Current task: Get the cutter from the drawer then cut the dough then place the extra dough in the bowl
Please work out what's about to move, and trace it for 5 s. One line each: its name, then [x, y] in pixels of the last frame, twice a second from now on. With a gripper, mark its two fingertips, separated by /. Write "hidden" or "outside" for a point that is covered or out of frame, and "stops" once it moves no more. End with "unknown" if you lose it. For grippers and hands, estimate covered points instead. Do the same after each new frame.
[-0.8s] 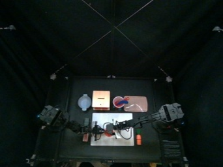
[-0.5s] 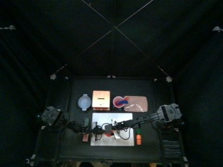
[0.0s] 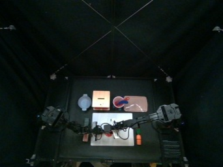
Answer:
red dough ring: [109, 131] [109, 131] [110, 131] [110, 131] [109, 131] [109, 131] [109, 131] [109, 124] [101, 110] [91, 102] [87, 102]
red dough cutter: [109, 131] [115, 129] [120, 127] [123, 126] stops
left gripper: [106, 132]/[106, 130] [106, 132]/[106, 130] [106, 132]/[106, 130] [107, 131]/[107, 129] [108, 131]/[108, 126] [108, 132]/[108, 126] [108, 132]/[108, 128] [108, 125]/[108, 123] [101, 109]/[101, 108] [91, 101]/[90, 99] [88, 102]/[88, 100]
right gripper: [108, 129]/[109, 131] [113, 127]/[114, 129] [118, 125]/[118, 127] [121, 124]/[122, 126] [122, 124]/[122, 126] [121, 123]/[121, 126] [119, 121]/[120, 126] [119, 120]/[119, 124] [119, 118]/[119, 123] stops

